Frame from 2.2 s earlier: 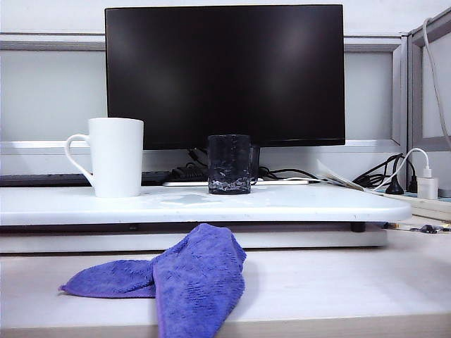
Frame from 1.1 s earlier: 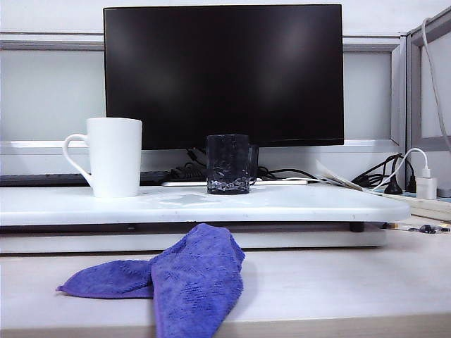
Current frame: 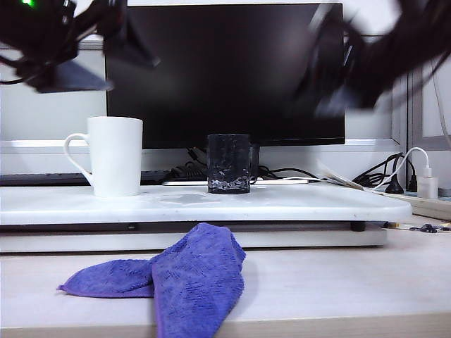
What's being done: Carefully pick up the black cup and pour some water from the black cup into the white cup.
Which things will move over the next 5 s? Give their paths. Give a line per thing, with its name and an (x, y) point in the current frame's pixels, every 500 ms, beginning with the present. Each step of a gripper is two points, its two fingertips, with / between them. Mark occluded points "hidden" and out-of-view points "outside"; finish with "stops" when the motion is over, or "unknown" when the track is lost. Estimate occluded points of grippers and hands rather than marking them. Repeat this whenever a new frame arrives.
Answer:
black cup: (231, 164) (231, 164) (227, 164) (227, 163) (225, 162) (226, 150) (213, 99) (188, 50) (167, 88) (164, 109) (168, 116)
robot's left gripper: (108, 87)/(154, 68) (117, 105)/(163, 88) (119, 109)/(164, 94) (118, 115)/(163, 101) (117, 120)/(163, 107) (115, 120)/(161, 107) (62, 16)/(114, 4) (33, 18)/(88, 8) (29, 55)/(84, 50) stops
robot's right gripper: (286, 112)/(315, 117) (263, 149)/(288, 148) (247, 152)/(272, 152) (249, 156)/(254, 156) (246, 158)/(251, 158) (248, 150)/(249, 150) (244, 27)/(245, 28) (216, 63)/(217, 64) (182, 82)/(183, 82) (182, 90)/(184, 90) (182, 94)/(183, 94)

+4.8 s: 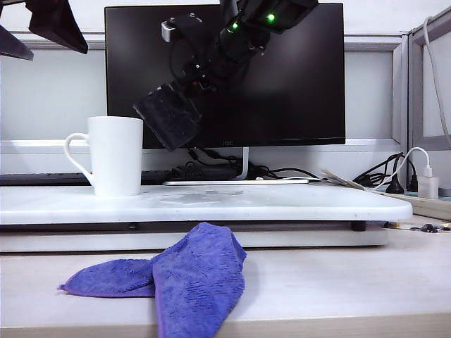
black cup: (168, 115) (168, 117) (171, 118) (166, 113) (165, 104) (163, 95) (159, 93) (159, 91) (159, 90) (160, 87) (160, 85)
white mug: (109, 156) (108, 156) (106, 156) (100, 156) stops
robot's left gripper: (31, 55)/(86, 50) (31, 59)/(85, 53) (30, 63)/(85, 58) (29, 66)/(84, 61) (29, 66)/(84, 61) (28, 67)/(84, 62) (26, 73)/(82, 69) stops
robot's right gripper: (186, 95)/(186, 95) (181, 93)/(182, 93) (179, 92)/(180, 91) (176, 87)/(177, 86) (180, 79)/(181, 78) (174, 66)/(175, 65) (168, 65)/(168, 64) (166, 63)/(167, 62) (165, 60)/(165, 59) (164, 57)/(165, 56) (164, 55)/(165, 53)

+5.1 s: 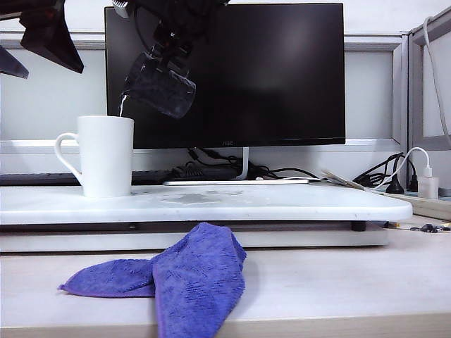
black cup: (160, 85) (160, 85) (160, 84) (159, 84) (154, 79) (155, 70) (208, 44) (230, 96) (238, 138) (238, 157) (232, 165)
robot's left gripper: (26, 74)/(82, 70) (26, 74)/(82, 70) (23, 49)/(79, 50) (32, 103)/(86, 108) (38, 95)/(91, 98) (36, 81)/(90, 83) (6, 13)/(61, 11) (6, 24)/(61, 18) (5, 33)/(60, 28) (4, 35)/(60, 31) (4, 37)/(59, 32)
robot's right gripper: (164, 55)/(165, 53) (164, 54)/(165, 53) (164, 54)/(164, 52) (163, 53)/(164, 52) (161, 53)/(162, 52) (173, 35)/(174, 34) (244, 20)/(245, 20) (259, 91)/(261, 91) (272, 141)/(274, 141) (267, 157)/(268, 158) (259, 154)/(275, 157)

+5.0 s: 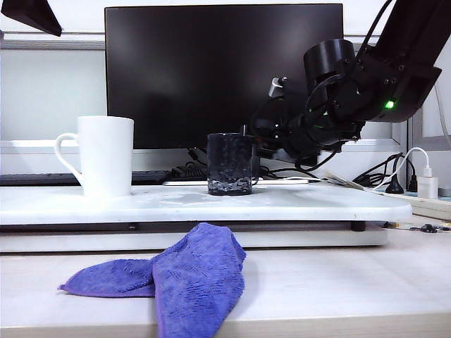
robot's left gripper: (4, 37)/(59, 32) outside outside outside outside outside outside outside outside stops
robot's right gripper: (259, 154)/(275, 157) (272, 105)/(292, 108) outside outside (440, 74)/outside outside outside outside outside stops

